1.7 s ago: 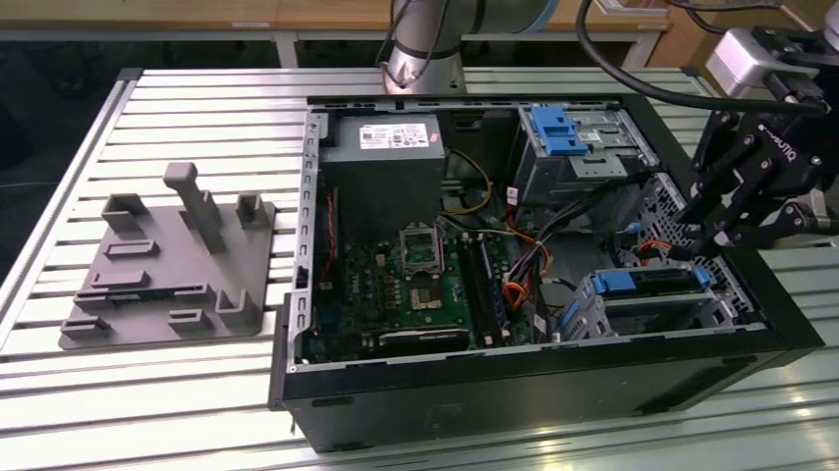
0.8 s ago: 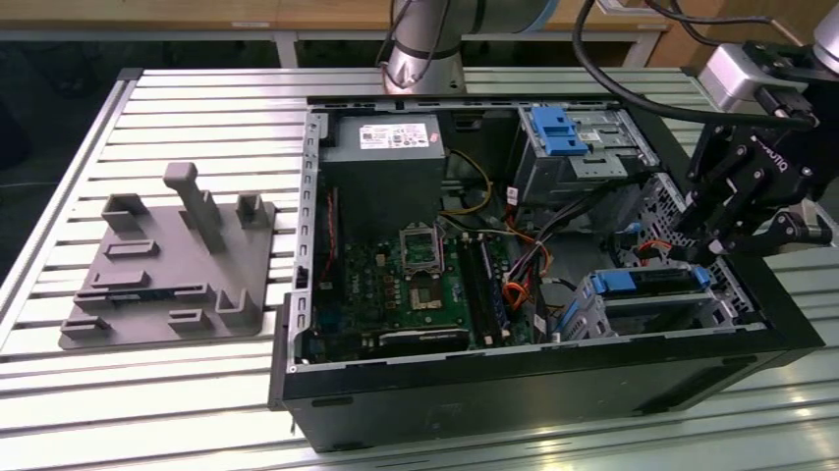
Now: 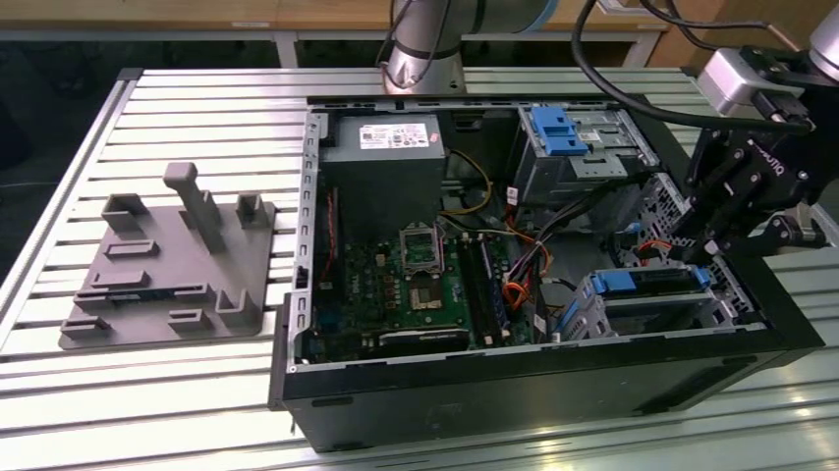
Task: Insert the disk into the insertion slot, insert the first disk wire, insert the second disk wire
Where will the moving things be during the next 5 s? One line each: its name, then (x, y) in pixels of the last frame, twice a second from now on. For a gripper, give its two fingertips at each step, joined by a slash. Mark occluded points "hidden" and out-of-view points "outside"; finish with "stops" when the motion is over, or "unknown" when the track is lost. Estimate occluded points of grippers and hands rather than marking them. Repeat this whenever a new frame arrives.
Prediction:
gripper: (678, 236)/(692, 263) (681, 243)/(688, 258) (680, 244)/(687, 259) (679, 246)/(686, 259) (680, 251)/(683, 256) stops

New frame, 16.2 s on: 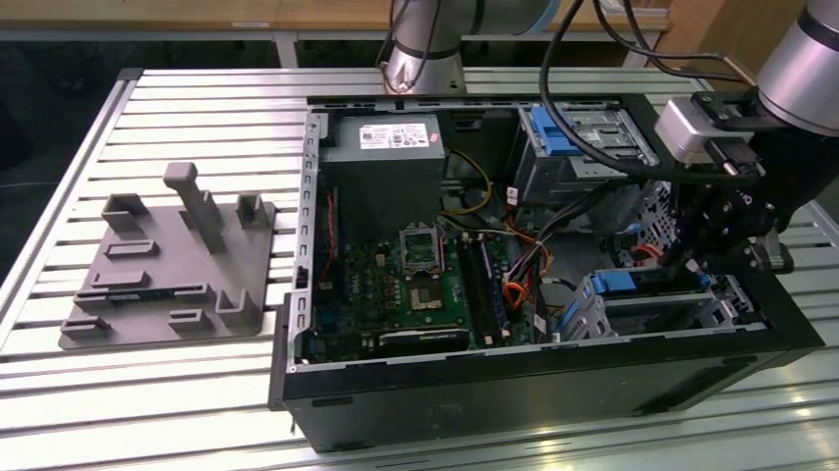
gripper: (672, 270)/(675, 276) (670, 259)/(683, 281) (673, 248)/(690, 276) (674, 247)/(691, 274) (675, 247)/(691, 274) (675, 246)/(691, 274) (677, 237)/(694, 264) (682, 234)/(701, 260) (683, 232)/(703, 257) (687, 237)/(709, 259) (675, 228)/(696, 249)

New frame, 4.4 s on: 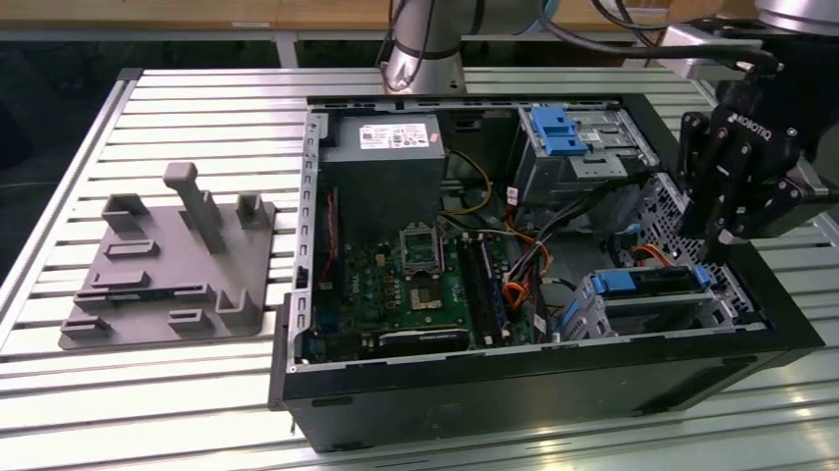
gripper: (686, 236)/(708, 259) (678, 230)/(699, 252) (664, 221)/(684, 242) (649, 217)/(668, 236) (640, 217)/(659, 234) (631, 213)/(650, 229) (625, 214)/(644, 229) (618, 214)/(637, 228) stops

